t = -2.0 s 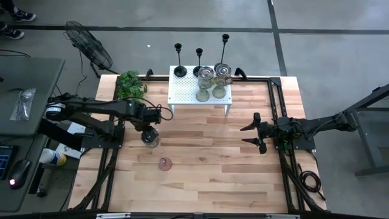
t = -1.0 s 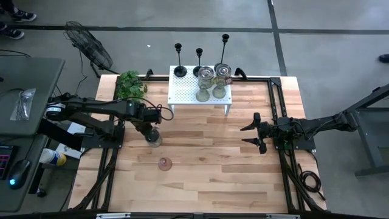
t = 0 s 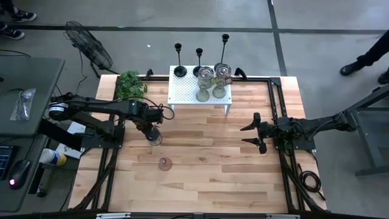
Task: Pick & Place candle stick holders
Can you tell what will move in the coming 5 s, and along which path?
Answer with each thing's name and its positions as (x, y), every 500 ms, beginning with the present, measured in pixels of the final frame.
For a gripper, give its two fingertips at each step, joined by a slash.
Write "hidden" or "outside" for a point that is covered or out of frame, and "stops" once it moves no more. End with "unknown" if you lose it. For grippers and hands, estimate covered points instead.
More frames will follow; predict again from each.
clear glass jar candle holder: (154, 137) (155, 137) (157, 134) (159, 127) (163, 117) (173, 99) (178, 92) (182, 89) (184, 87) stops
robot's left gripper: (148, 128)/(148, 128) (149, 128)/(149, 128) (151, 125)/(151, 125) (153, 121)/(153, 121) (157, 109)/(157, 109) (169, 89)/(169, 89) (173, 82)/(173, 82) (177, 78)/(177, 78) (180, 75)/(180, 75) (179, 70)/(181, 74) (170, 71)/(175, 76)

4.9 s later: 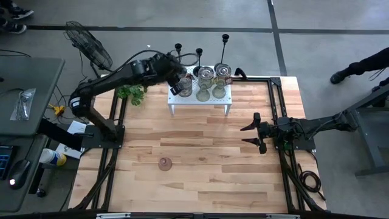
robot's left gripper: (173, 68)/(177, 73) (172, 90)/(177, 95) (180, 101)/(180, 101) (185, 97)/(185, 97) (183, 92)/(183, 92) (183, 90)/(183, 90) (184, 89)/(184, 89) (183, 87)/(183, 87) (183, 86)/(183, 86) (187, 86)/(187, 86) (182, 95)/(182, 95)

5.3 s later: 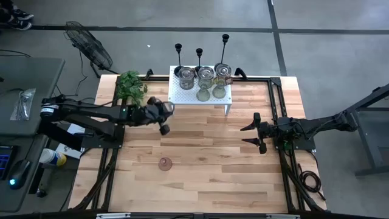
pink glass candlestick holder: (165, 164) (165, 164) (165, 164) (165, 164) (165, 164) (165, 164) (165, 163) (166, 162) (167, 161) (171, 150) (179, 126)
robot's left gripper: (173, 111)/(173, 111) (166, 131)/(166, 131) (155, 150)/(155, 150) (152, 157)/(151, 159) (158, 159)/(158, 168) (161, 158)/(162, 167) (165, 157)/(165, 166) (167, 158)/(167, 166) (167, 160)/(167, 165) (173, 150)/(174, 155) (186, 126)/(189, 130)

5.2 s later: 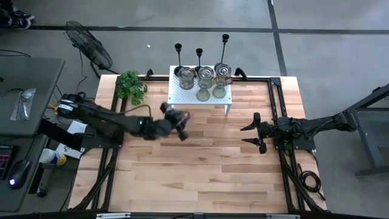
pink glass candlestick holder: (183, 117) (179, 99) (178, 92) (180, 90) (181, 89) (181, 89) stops
robot's left gripper: (187, 111)/(190, 115) (178, 90)/(183, 94) (175, 83)/(180, 86) (180, 85)/(184, 87) (179, 84)/(183, 87) (178, 83)/(183, 87) (177, 82)/(185, 87) (176, 79)/(186, 86) (175, 80)/(184, 88) (168, 95)/(174, 105) (166, 110)/(168, 119)

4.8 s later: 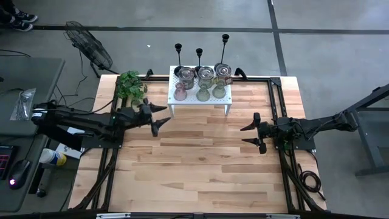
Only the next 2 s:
robot's left gripper: (167, 106)/(171, 116) (161, 113)/(163, 122) (157, 119)/(156, 130) (155, 123)/(154, 133) (154, 117)/(154, 128)

